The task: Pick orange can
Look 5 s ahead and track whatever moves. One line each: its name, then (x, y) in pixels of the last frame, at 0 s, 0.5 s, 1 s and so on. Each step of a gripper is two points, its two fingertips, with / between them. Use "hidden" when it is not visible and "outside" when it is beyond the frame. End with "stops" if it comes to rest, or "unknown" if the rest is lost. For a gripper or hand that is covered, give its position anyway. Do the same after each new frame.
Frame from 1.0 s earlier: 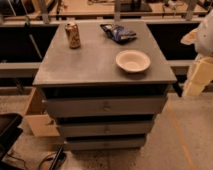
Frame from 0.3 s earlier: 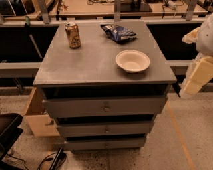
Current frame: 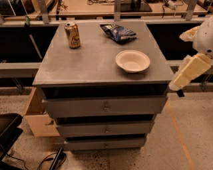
robot gripper: (172, 87)/(180, 37) (151, 68)/(168, 26) (136, 51)/(160, 14) (119, 44)/(144, 11) (102, 37)/(128, 8) (86, 32)/(112, 8) (75, 32)/(96, 14) (63, 32)/(81, 19) (56, 34)/(70, 23) (56, 35)/(67, 25) (57, 33)/(65, 26)

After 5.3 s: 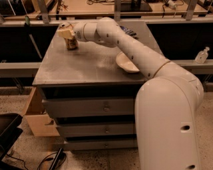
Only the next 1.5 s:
orange can: (69, 36) (68, 33) (71, 22) (75, 13)
robot gripper: (58, 33)/(64, 27) (57, 29)/(63, 24) (60, 17)/(66, 12) (64, 6)/(69, 2)

